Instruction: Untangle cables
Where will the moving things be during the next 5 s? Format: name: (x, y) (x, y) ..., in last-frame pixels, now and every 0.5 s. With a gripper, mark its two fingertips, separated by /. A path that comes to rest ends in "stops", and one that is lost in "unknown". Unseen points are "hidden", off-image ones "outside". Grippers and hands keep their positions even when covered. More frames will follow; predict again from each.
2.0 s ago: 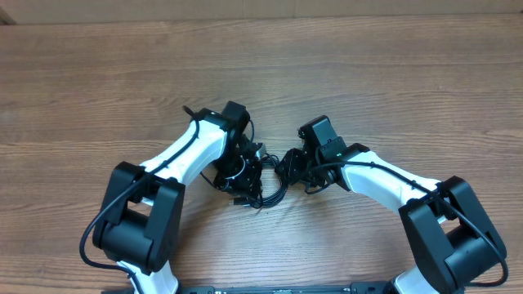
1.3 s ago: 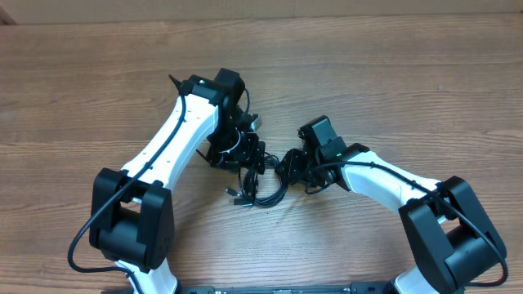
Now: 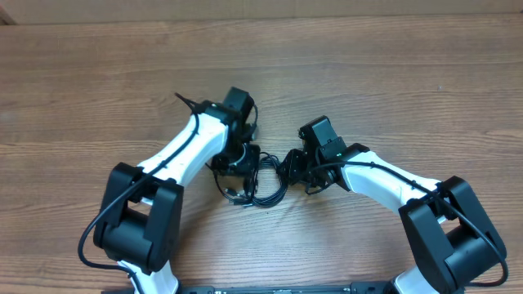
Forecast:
black cable bundle: (265, 181) (265, 181) (265, 181) (265, 180) (268, 177) (276, 174) (279, 175) (281, 175) (281, 175) (276, 172) (268, 169)
robot's left gripper: (244, 175)/(252, 176) (247, 178)/(256, 179) (245, 174)/(255, 176) (243, 173)/(255, 174) (243, 172)/(255, 173) (239, 154)/(259, 152) (240, 192)/(265, 192) (235, 185)/(260, 183) (235, 183)/(262, 179) (222, 181)/(251, 179) (195, 184)/(225, 177)
robot's right gripper: (279, 172)/(290, 175) (274, 165)/(290, 170) (276, 160)/(287, 162) (273, 157)/(290, 158) (284, 163)/(299, 166) (300, 174)/(322, 179) (300, 165)/(325, 167) (305, 163)/(334, 166) (308, 173)/(336, 176) (310, 173)/(342, 177) (320, 171)/(356, 178)

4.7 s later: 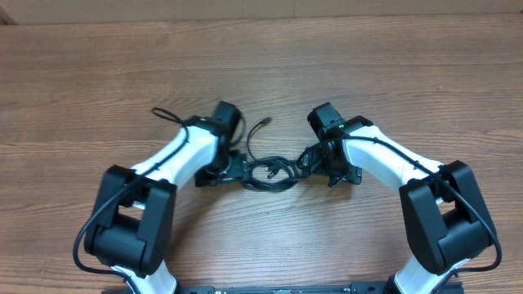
black cable bundle: (272, 170) (266, 168) (260, 167) (257, 167) (256, 168) (253, 172) (252, 173) (258, 172) (265, 170) (269, 168) (270, 167)
robot's left gripper: (209, 183)/(239, 179) (196, 183)/(226, 176) (196, 181)/(226, 174) (194, 180)/(225, 172) (193, 178)/(224, 171) (190, 172)/(225, 164) (204, 175)/(242, 169) (204, 178)/(240, 172) (198, 182)/(234, 175) stops
robot's right gripper: (313, 172)/(347, 178) (319, 165)/(355, 173) (293, 149)/(329, 154) (287, 158)/(322, 161) (283, 177)/(318, 179) (285, 178)/(320, 181) (284, 181)/(320, 179) (301, 177)/(338, 176) (336, 162)/(373, 168) (321, 140)/(356, 149) (324, 135)/(358, 147)

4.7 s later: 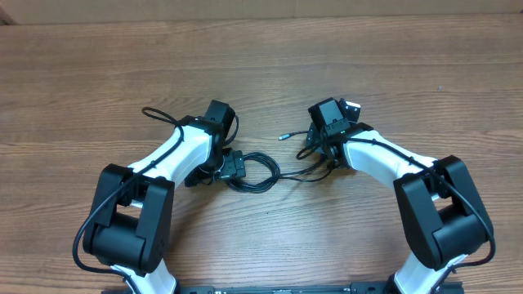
robot's right gripper: (319, 137)/(353, 146) (328, 136)/(361, 149) (337, 137)/(369, 153) (355, 136)/(385, 156) (336, 141)/(369, 152) (333, 141)/(365, 152) (332, 141)/(365, 152) (332, 141)/(365, 152) (332, 141)/(365, 151) (321, 145)/(351, 157) (311, 153)/(327, 162)

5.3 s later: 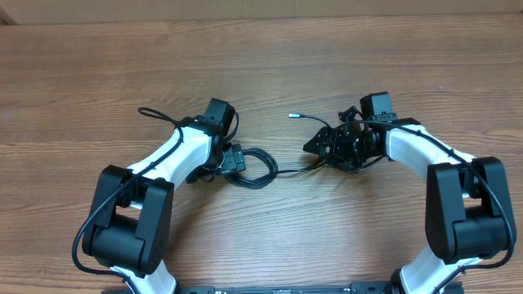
robot's left gripper: (199, 176)/(234, 167) (199, 176)/(234, 167) (196, 185)/(231, 176) (199, 166)/(237, 160) (207, 164)/(229, 159) (218, 174)/(234, 170) (227, 159)/(240, 156) (215, 179)/(233, 173) (230, 182)/(236, 180) (228, 185)/(236, 181) (238, 172)/(239, 172)
robot's right gripper: (306, 151)/(327, 162) (306, 151)/(327, 162) (318, 158)/(329, 165) (300, 159)/(321, 166) (280, 164)/(308, 178) (277, 163)/(305, 175) (278, 162)/(306, 174) (273, 162)/(305, 175) (275, 165)/(307, 177) (274, 164)/(306, 174) (272, 162)/(304, 172)

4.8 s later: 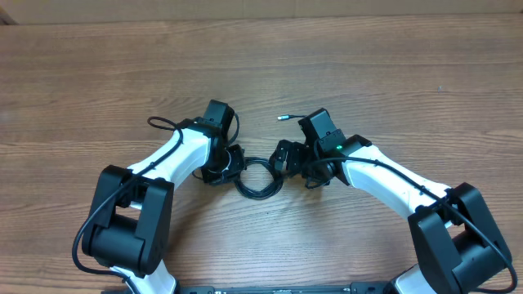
robot's left gripper: (236, 177)/(237, 176) (240, 170)/(241, 170) (227, 175)/(239, 174) (222, 174)/(232, 172) (219, 172)/(219, 172) (237, 171)/(237, 171) (234, 172)/(237, 172) (232, 173)/(232, 173) (220, 180)/(232, 180) (219, 184)/(225, 183) (219, 175)/(225, 175)
robot's right gripper: (272, 162)/(304, 172) (272, 164)/(304, 175) (270, 174)/(301, 185) (270, 175)/(302, 185) (278, 180)/(285, 182) (251, 173)/(264, 174) (252, 173)/(262, 172) (257, 174)/(264, 175) stops

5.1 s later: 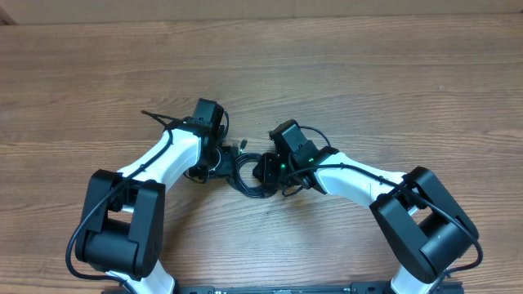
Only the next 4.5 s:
robot's left gripper: (216, 174)/(227, 173) (204, 188)/(217, 185) (211, 185)/(219, 183) (209, 185)/(222, 181) (221, 183)/(225, 182) (227, 173)/(227, 173) stops
robot's right gripper: (257, 173)/(266, 174) (254, 174)/(266, 175) (254, 173)/(266, 175) (254, 173)/(266, 175) (254, 173)/(266, 175) (249, 177)/(263, 178) (240, 177)/(250, 175) (242, 171)/(249, 169) (234, 176)/(243, 173) (237, 174)/(241, 173)

